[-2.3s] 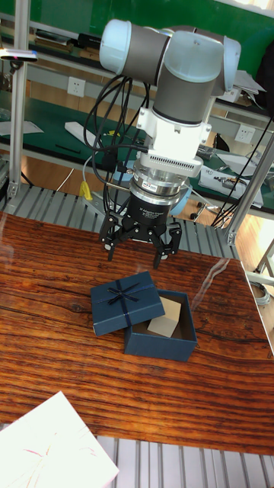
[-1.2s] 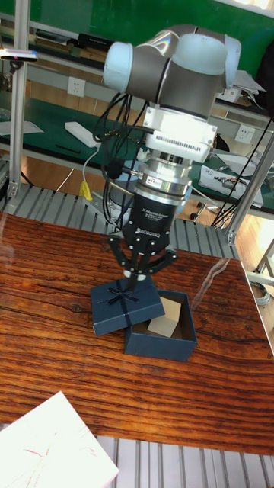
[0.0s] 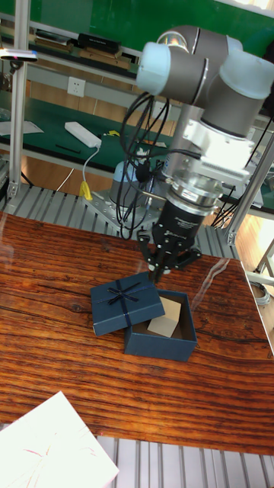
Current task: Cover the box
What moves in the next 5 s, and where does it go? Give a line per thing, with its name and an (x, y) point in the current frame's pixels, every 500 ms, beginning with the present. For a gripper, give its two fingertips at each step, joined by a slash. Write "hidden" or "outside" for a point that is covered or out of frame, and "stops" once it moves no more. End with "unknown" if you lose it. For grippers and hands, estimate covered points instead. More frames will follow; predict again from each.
black two-finger gripper: (151, 281)/(156, 283) (162, 286)/(175, 288) (158, 288)/(176, 292) (156, 292)/(178, 298) (155, 298)/(180, 305) (152, 295)/(176, 306) (152, 296)/(174, 306) (153, 296)/(173, 306) (154, 297)/(173, 305) (154, 294)/(172, 302) (155, 291)/(172, 298)

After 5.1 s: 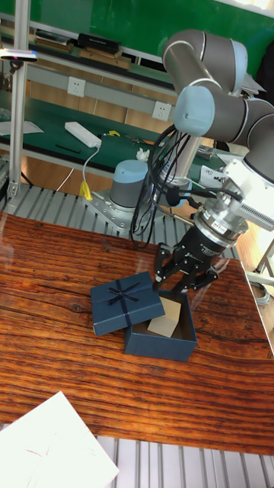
blue gift box lid with ribbon: (126, 303) (126, 303) (126, 303) (125, 302) (122, 294) (121, 292) (121, 293) stops
black two-finger gripper: (155, 290)/(172, 298) (154, 295)/(175, 304) (153, 301)/(179, 312) (152, 306)/(181, 319) (149, 302)/(175, 316) (148, 300)/(172, 313) (146, 297)/(170, 310) (144, 295)/(168, 307) (144, 294)/(166, 306) (143, 293)/(164, 305) (139, 295)/(159, 307)

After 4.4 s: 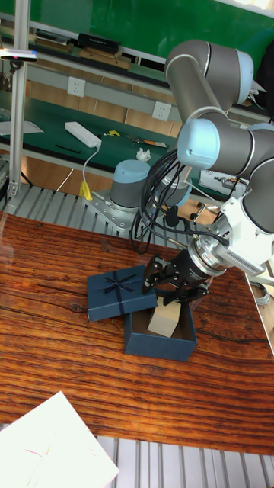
blue gift box lid with ribbon: (120, 293) (120, 293) (119, 293) (118, 288) (116, 284) (117, 287) (117, 288) (114, 290) (109, 290) (115, 293) (122, 294)
black two-finger gripper: (143, 293)/(165, 305) (139, 294)/(160, 307) (136, 295)/(157, 308) (133, 292)/(153, 308) (130, 289)/(150, 308) (130, 289)/(151, 310) (129, 290)/(149, 310) (130, 288)/(148, 307) (131, 283)/(148, 301) (140, 289)/(157, 303) (151, 296)/(167, 306)

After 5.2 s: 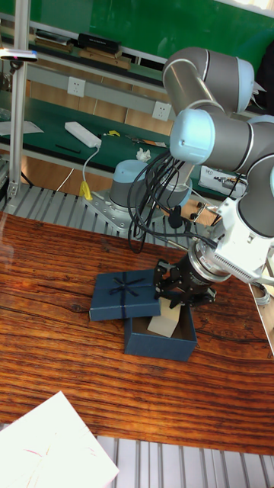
blue gift box lid with ribbon: (125, 295) (129, 296) (132, 298) (128, 300) (122, 303) (116, 305) (116, 305) (116, 305) (115, 306) stops
black two-finger gripper: (156, 299)/(171, 308) (162, 306)/(182, 316) (169, 314)/(192, 323) (168, 312)/(188, 321) (165, 308)/(180, 315) (160, 305)/(172, 311) (147, 304)/(164, 312) (134, 304)/(157, 312) (126, 305)/(150, 315) (116, 304)/(141, 318) (118, 298)/(142, 310)

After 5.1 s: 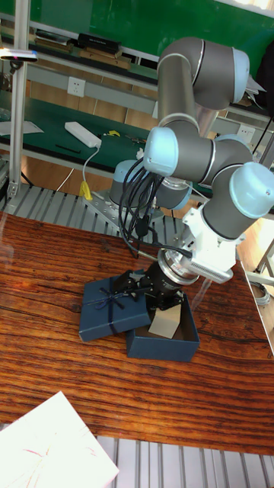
blue gift box lid with ribbon: (114, 306) (127, 305) (143, 304) (152, 306) (153, 308) (149, 312) stops
black two-finger gripper: (119, 297)/(143, 307) (133, 295)/(157, 307) (152, 292)/(174, 307) (161, 298)/(188, 314) (167, 304)/(191, 317) (182, 318)/(197, 323) (187, 320)/(203, 325) (156, 308)/(167, 312) (126, 297)/(130, 299) (105, 298)/(109, 300) (93, 302)/(97, 304)

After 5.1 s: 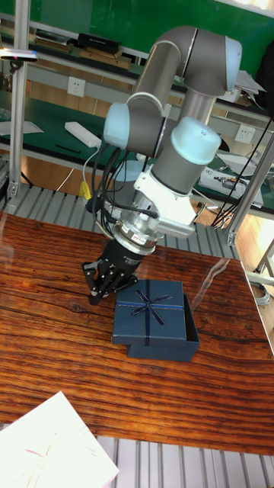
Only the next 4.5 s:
blue gift box lid with ribbon: (149, 312) (149, 312) (149, 312) (152, 313) (159, 315) (163, 315) (165, 317) stops
black two-finger gripper: (91, 303)/(95, 305) (97, 308)/(101, 309) (104, 313)/(108, 314) (111, 312)/(115, 313) (119, 310)/(124, 311) (126, 308)/(131, 309) (133, 306)/(137, 307) (128, 303)/(132, 304) (126, 297)/(131, 299) (127, 293)/(131, 294)

